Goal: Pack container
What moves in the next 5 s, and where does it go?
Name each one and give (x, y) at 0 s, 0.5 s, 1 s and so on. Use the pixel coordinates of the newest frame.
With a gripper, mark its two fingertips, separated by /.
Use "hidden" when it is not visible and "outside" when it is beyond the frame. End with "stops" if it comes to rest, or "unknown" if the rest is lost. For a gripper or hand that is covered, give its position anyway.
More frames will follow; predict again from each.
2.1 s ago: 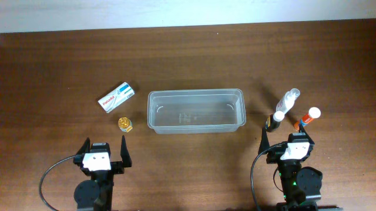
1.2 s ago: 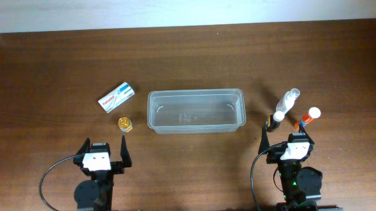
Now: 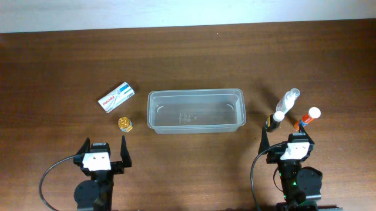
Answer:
robot's right gripper: (264, 128)/(296, 126) (264, 128)/(296, 126) (264, 128)/(296, 126) (264, 128)/(296, 126) (261, 129)/(292, 126) (257, 129)/(282, 127) (261, 126)/(286, 121) (288, 112)/(325, 115) (278, 97)/(315, 102) (272, 96)/(306, 98) (322, 97)/(357, 110)

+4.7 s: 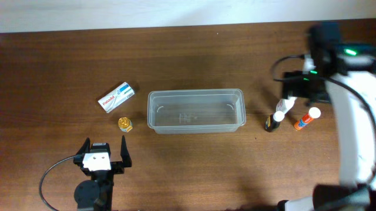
robot's right gripper: (289, 94)/(325, 99) (328, 97)/(359, 110) (317, 102)/(345, 114) (308, 106)/(332, 116) (305, 107)/(327, 116) (304, 108)/(324, 118) (302, 111)/(320, 119) (299, 112)/(314, 118) (302, 113)/(312, 117) (304, 114)/(310, 117) (309, 114)/(315, 117)

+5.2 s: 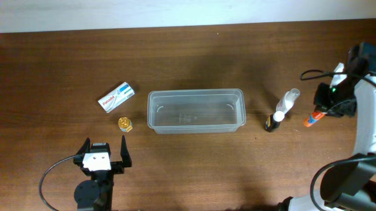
orange tube with white cap: (318, 115) (321, 102) (287, 96) (252, 92) (235, 94) (230, 96) (230, 96) (230, 97) (230, 98) (229, 100) (231, 101)
robot's right gripper: (316, 110)/(321, 112) (323, 96)/(329, 98) (286, 92)/(292, 93) (246, 89)/(252, 89) (230, 90)/(236, 90) (226, 92)/(231, 92) (226, 92)/(231, 92) (227, 93)/(232, 93) (226, 95)/(231, 94) (226, 98)/(231, 97) (225, 100)/(233, 98)

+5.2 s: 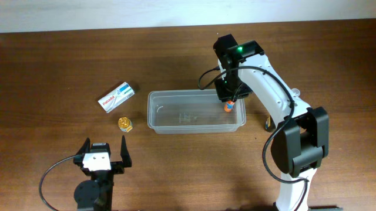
robot's right gripper: (224, 100)/(234, 98) (221, 101)/(237, 97) (234, 80)/(252, 78) (279, 74)/(299, 75) (290, 76)/(318, 81) (280, 86)/(310, 92) (276, 90)/(305, 98) (275, 92)/(303, 97) (277, 91)/(300, 95) (279, 93)/(301, 96) (279, 96)/(298, 98)

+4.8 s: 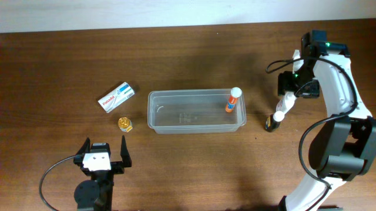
white bottle with clear cap: (287, 102) (287, 102) (287, 102) (287, 102) (290, 97) (301, 74) (275, 75) (243, 95) (231, 107) (228, 113) (226, 116)
robot's right gripper: (279, 94)/(300, 96) (278, 99)/(296, 100) (282, 99)/(292, 100) (283, 99)/(290, 99) (285, 96)/(290, 96) (297, 68)/(304, 69) (259, 72)/(267, 71) (232, 90)/(239, 88) (224, 100)/(231, 99) (222, 107)/(228, 106) (221, 111)/(228, 110)

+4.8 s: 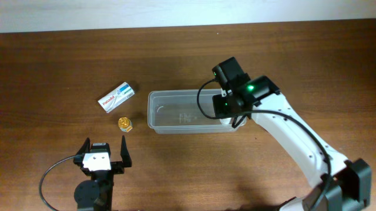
robot's right gripper: (221, 109)/(228, 108) (220, 112)/(226, 111) (219, 112)/(225, 111) (220, 112)/(226, 111) (218, 113)/(231, 111) (217, 115)/(231, 113) (215, 96)/(232, 93) (263, 86)/(282, 88) (274, 101)/(295, 104) (266, 114)/(287, 115) (269, 116)/(281, 116)

